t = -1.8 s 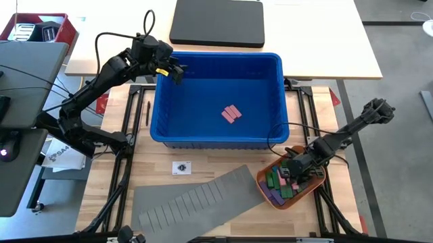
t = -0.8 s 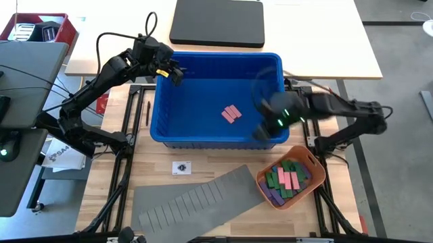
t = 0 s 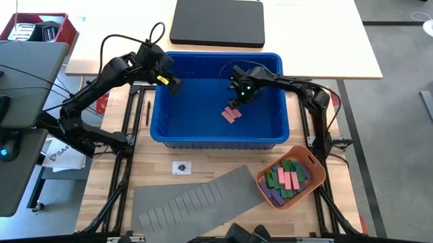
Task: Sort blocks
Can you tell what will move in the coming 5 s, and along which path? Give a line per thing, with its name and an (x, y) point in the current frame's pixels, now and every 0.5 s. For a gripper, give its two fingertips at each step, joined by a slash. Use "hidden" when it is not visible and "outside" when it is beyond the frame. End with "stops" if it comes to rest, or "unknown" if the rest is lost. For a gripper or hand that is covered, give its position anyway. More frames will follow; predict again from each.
pink block: (235, 111) (236, 111) (240, 113) (240, 113) (239, 111) (240, 110) (246, 107) (247, 110) (249, 114) (264, 158) (286, 187)
robot's right gripper: (233, 108)/(241, 103) (235, 115)/(243, 109) (241, 115)/(248, 110) (241, 110)/(247, 106) (240, 110)/(246, 106) (239, 112)/(245, 108) (241, 108)/(246, 105) (242, 111)/(245, 109) (242, 105)/(245, 103) (265, 161)/(267, 158) (285, 185)/(289, 184)

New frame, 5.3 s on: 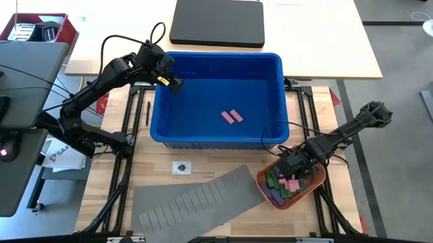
pink block: (285, 184) (279, 192) stops
pink block: (236, 116) (236, 116) (236, 116) (236, 116) (236, 116) (237, 110) (238, 126) (276, 168) (292, 180) (292, 187) (292, 188)
robot's right gripper: (287, 181)/(294, 180) (278, 170)/(289, 167) (233, 111)/(245, 107) (231, 116)/(241, 110) (233, 119)/(240, 115) (235, 113)/(238, 111) (237, 126)/(238, 123) (283, 178)/(285, 177) (296, 184)/(300, 183) (281, 176)/(288, 175) (236, 113)/(240, 110)

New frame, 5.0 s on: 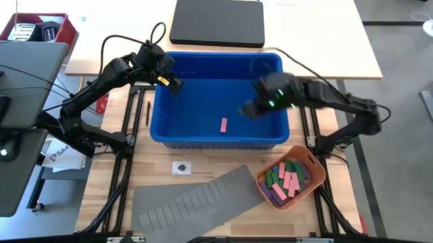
pink block: (224, 125) (224, 125) (224, 125) (224, 125) (226, 122) (237, 119) (265, 139) (286, 167) (283, 177) (279, 174) (274, 175)
robot's right gripper: (236, 113)/(240, 110) (211, 85)/(216, 81) (221, 110)/(230, 105) (218, 126)/(228, 121) (224, 126)/(227, 124) (225, 103)/(228, 101) (256, 129)/(258, 127) (290, 172)/(292, 169) (284, 184)/(287, 181) (286, 183)/(292, 180) (271, 180)/(271, 175)

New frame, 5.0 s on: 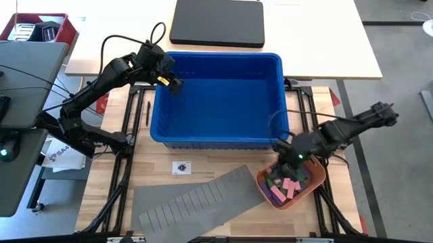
robot's right gripper: (271, 180)/(271, 175) (269, 116)/(269, 116) (297, 123)/(297, 123) (285, 137)/(285, 137) (276, 145)/(276, 145) (277, 152)/(277, 151) (278, 155)/(278, 155) (279, 158)/(279, 158) (275, 142)/(275, 142) (271, 143)/(271, 143) (271, 147)/(271, 147)

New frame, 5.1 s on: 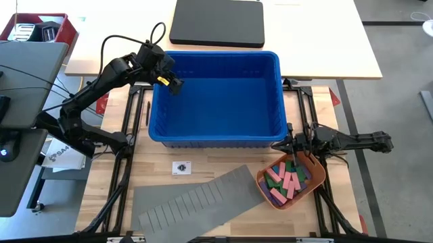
robot's left gripper: (176, 75)/(183, 81) (177, 73)/(184, 79) (196, 91)/(196, 103) (167, 111)/(164, 122) (152, 116)/(148, 126) (163, 132)/(159, 143) (166, 136)/(163, 148) (164, 125)/(165, 137) stops

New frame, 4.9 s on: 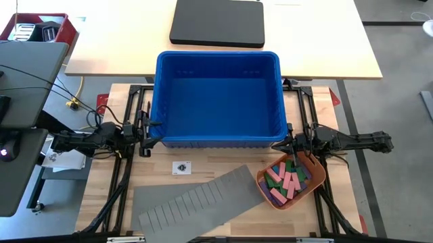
robot's left gripper: (164, 124)/(165, 136) (164, 124)/(165, 136) (154, 117)/(154, 129) (124, 91)/(122, 100) (132, 84)/(132, 89) (133, 85)/(135, 90) (133, 85)/(135, 90) (133, 85)/(135, 90) (133, 85)/(135, 90) (129, 83)/(130, 87) (128, 81)/(121, 82)
robot's right gripper: (271, 147)/(271, 147) (271, 147)/(271, 147) (308, 109)/(308, 109) (299, 82)/(299, 82) (306, 50)/(306, 50) (295, 52)/(295, 52) (290, 66)/(290, 66) (277, 89)/(281, 89) (275, 88)/(287, 87) (278, 87)/(290, 85) (272, 88)/(282, 85)

